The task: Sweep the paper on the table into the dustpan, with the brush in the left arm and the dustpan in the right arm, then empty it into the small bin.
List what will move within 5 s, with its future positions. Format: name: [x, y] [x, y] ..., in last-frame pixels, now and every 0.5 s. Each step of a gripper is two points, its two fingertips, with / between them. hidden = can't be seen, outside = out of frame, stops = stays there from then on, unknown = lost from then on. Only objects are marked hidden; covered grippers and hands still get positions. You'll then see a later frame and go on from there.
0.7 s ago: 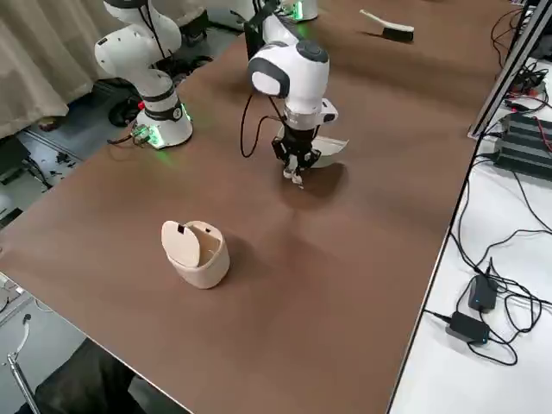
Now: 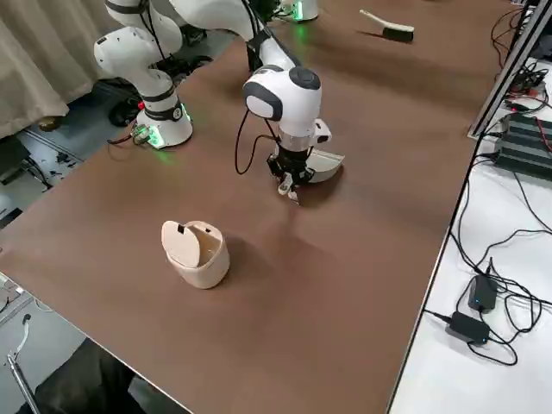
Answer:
robot's right gripper: [292, 189]/[283, 185] [293, 192]/[283, 188] [295, 192]/[282, 187] [301, 189]/[275, 177] [311, 167]/[286, 150] [318, 149]/[297, 126] [316, 128]/[310, 102] [320, 100]/[328, 76] [324, 77]/[342, 57] [330, 65]/[348, 45] [329, 68]/[351, 50]

